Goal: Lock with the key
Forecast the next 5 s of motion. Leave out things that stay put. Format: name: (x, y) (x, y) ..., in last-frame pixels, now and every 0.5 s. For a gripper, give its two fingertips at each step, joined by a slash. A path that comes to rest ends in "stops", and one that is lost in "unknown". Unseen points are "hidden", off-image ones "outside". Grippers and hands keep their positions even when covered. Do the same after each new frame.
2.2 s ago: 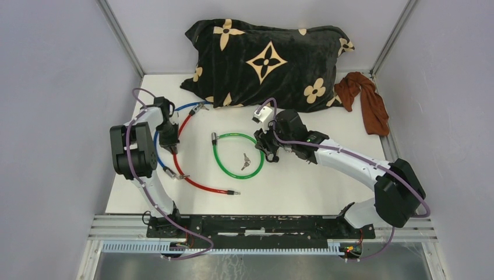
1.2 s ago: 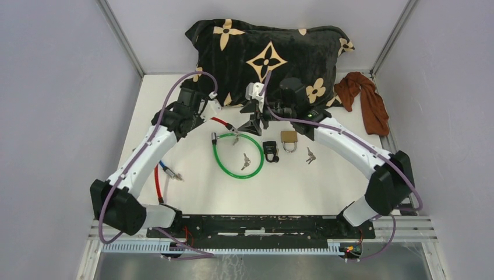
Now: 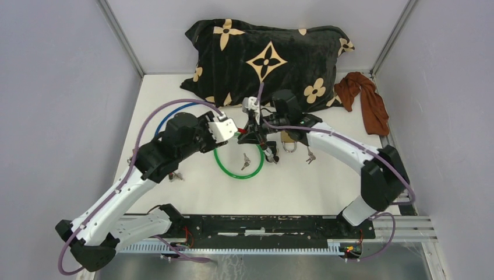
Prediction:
red cable lock with keys: (218, 147) (237, 133) (245, 130) (250, 131) (249, 134) (242, 140) (238, 144) (240, 142) (242, 140) (243, 135) (243, 129)
robot's left gripper: (210, 121)/(218, 134) (214, 121)/(227, 143) (212, 126)/(228, 147) (213, 127)/(225, 142) (231, 146)/(232, 147) (230, 146)/(231, 148) (226, 148)/(228, 149) (226, 148)/(228, 149) (223, 153)/(230, 162) (222, 159)/(227, 167) (223, 162)/(224, 163)
robot's right gripper: (238, 141)/(238, 138) (258, 121)/(258, 119) (269, 113)/(270, 109) (272, 116)/(272, 112) (272, 116)/(273, 113) (268, 138)/(270, 130) (268, 148)/(269, 139) (267, 144)/(267, 144) (272, 134)/(272, 134) (275, 118)/(275, 117) (278, 112)/(279, 112)

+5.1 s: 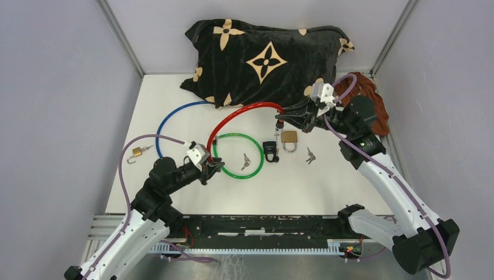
red cable lock with keys: (243, 128) (238, 114) (234, 103) (234, 102) (235, 102) (236, 102) (238, 102) stops
robot's left gripper: (223, 160)/(224, 161) (224, 120)/(225, 122) (227, 118)/(229, 120) (231, 120)/(232, 121) (230, 117)/(231, 119) (233, 119)/(234, 120) (231, 119)/(232, 121) (234, 118)/(235, 120) (235, 119)/(236, 120) stops
robot's right gripper: (278, 111)/(278, 111) (262, 114)/(262, 114) (259, 108)/(259, 108) (257, 108)/(258, 108) (257, 108)/(257, 108) (258, 107)/(258, 107) (262, 105)/(262, 105) (261, 105)/(261, 105) (260, 105)/(260, 105) (258, 106)/(258, 106) (256, 107)/(256, 107)

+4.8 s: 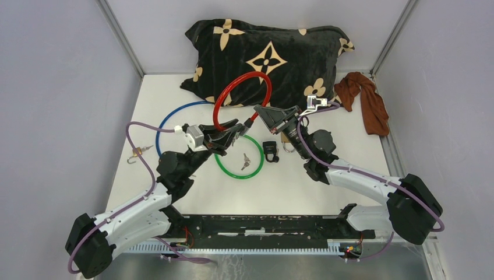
red cable lock with keys: (242, 103) (242, 100) (249, 94) (250, 94) (250, 103) (241, 117) (232, 132) (231, 141) (229, 142) (228, 144) (232, 137)
robot's left gripper: (239, 120)/(240, 122) (233, 122)/(243, 133) (235, 130)/(247, 147) (236, 140)/(244, 158) (227, 129)/(238, 146) (243, 132)/(250, 148) (223, 116)/(232, 142) (209, 115)/(216, 128) (216, 133)/(217, 135) (213, 134)/(214, 136) (213, 135)/(214, 138)
robot's right gripper: (256, 107)/(256, 107) (257, 108)/(257, 108) (261, 106)/(261, 106) (262, 109)/(262, 109) (262, 118)/(262, 118) (255, 126)/(255, 126) (262, 127)/(262, 127) (265, 133)/(265, 133) (266, 137)/(268, 132) (250, 146)/(255, 126) (256, 138)/(256, 136)

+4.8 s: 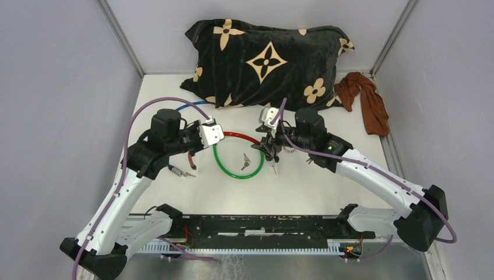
red cable lock with keys: (228, 145) (237, 128) (243, 112) (246, 113) (252, 116) (255, 111) (256, 107) (249, 106) (246, 106) stops
robot's left gripper: (213, 136)/(214, 138) (212, 130)/(217, 143) (209, 136)/(217, 151) (209, 140)/(216, 155) (210, 135)/(220, 152) (223, 141)/(223, 141) (234, 129)/(234, 129) (235, 129)/(235, 129) (233, 128)/(233, 128) (234, 128)/(234, 128) (229, 128)/(229, 128)
robot's right gripper: (252, 144)/(256, 130) (258, 133)/(258, 133) (278, 112)/(278, 112) (287, 107)/(287, 106) (290, 103)/(290, 102) (291, 101)/(291, 100) (280, 111)/(280, 111) (268, 109)/(268, 109) (263, 111)/(263, 111) (260, 112)/(260, 111) (267, 108)/(267, 108)

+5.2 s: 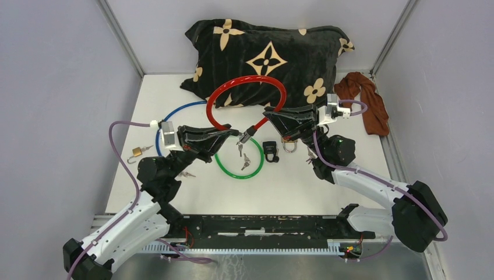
red cable lock with keys: (245, 106) (247, 105) (248, 102) (253, 86) (262, 87) (268, 92) (273, 99) (277, 105) (278, 107) stops
robot's left gripper: (231, 127)/(231, 127) (232, 125)/(232, 125) (235, 125)/(235, 125) (240, 113)/(240, 113) (227, 108)/(227, 108) (245, 116)/(245, 116) (251, 125)/(251, 125) (255, 129)/(255, 129) stops
robot's right gripper: (266, 108)/(266, 108) (266, 109)/(266, 108) (264, 107)/(264, 106) (266, 94)/(266, 94) (290, 87)/(290, 87) (281, 88)/(282, 88) (281, 100)/(282, 100) (283, 103)/(283, 104) stops

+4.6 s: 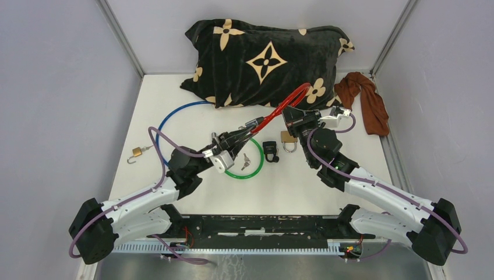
red cable lock with keys: (279, 109) (280, 109) (281, 109) (281, 105) (278, 100) (273, 102) (270, 107) (269, 99) (268, 94) (262, 103) (256, 111)
robot's left gripper: (258, 129)/(258, 129) (259, 130)/(259, 130) (258, 125)/(258, 125) (256, 128)/(256, 128) (255, 120)/(255, 120) (252, 122)/(252, 122) (248, 129)/(248, 129) (249, 129)/(252, 134) (247, 127)/(255, 141) (248, 134)/(256, 150) (246, 149)/(251, 167)

